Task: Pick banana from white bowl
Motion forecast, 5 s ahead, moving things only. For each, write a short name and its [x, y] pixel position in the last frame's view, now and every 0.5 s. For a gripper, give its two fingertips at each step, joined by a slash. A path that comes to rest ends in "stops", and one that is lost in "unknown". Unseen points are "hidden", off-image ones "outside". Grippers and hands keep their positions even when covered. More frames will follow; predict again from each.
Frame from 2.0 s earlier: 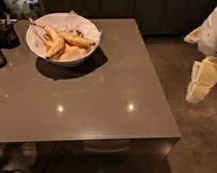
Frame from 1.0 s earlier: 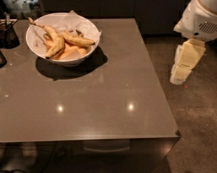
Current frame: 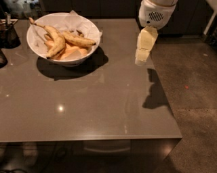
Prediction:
robot gripper: [140, 64]/[141, 54] [130, 56]/[131, 47] [119, 48]/[120, 39] [115, 44]/[115, 36] [110, 40]/[111, 32] [99, 34]/[100, 26] [95, 32]/[95, 25] [87, 30]/[88, 23] [83, 29]/[84, 22] [80, 28]/[81, 21] [77, 29]/[78, 22]

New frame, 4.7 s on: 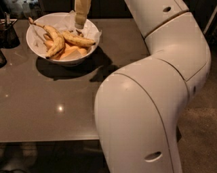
robot gripper: [79, 27]/[79, 21] [76, 29]/[77, 22] [76, 33]/[76, 25] [76, 36]/[77, 28] [75, 40]/[76, 31] [76, 40]/[77, 32] [76, 41]/[77, 32] [75, 41]/[76, 33] [73, 41]/[75, 33] [72, 42]/[74, 33] [72, 43]/[73, 34]

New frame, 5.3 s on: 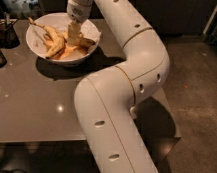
spotted yellow banana: [78, 40] [78, 40] [78, 40] [78, 40] [77, 36] [76, 30] [76, 25] [75, 30] [73, 29] [71, 28] [70, 31]
robot gripper: [71, 45]/[73, 36] [70, 47]/[73, 37] [71, 49]/[74, 38] [72, 46]/[74, 39] [73, 42]/[75, 35] [73, 36]/[75, 30] [73, 31]/[75, 25] [71, 36]/[73, 30] [68, 36]/[71, 29] [65, 36]/[68, 29] [63, 39]/[67, 31]

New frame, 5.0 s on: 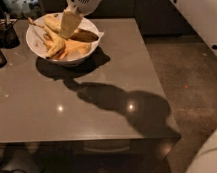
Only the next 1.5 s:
spotted yellow banana: [70, 31] [67, 53] [64, 66] [62, 71]
robot gripper: [63, 39]/[67, 31] [60, 60]/[64, 52] [57, 73]/[61, 65] [54, 79]/[59, 70]

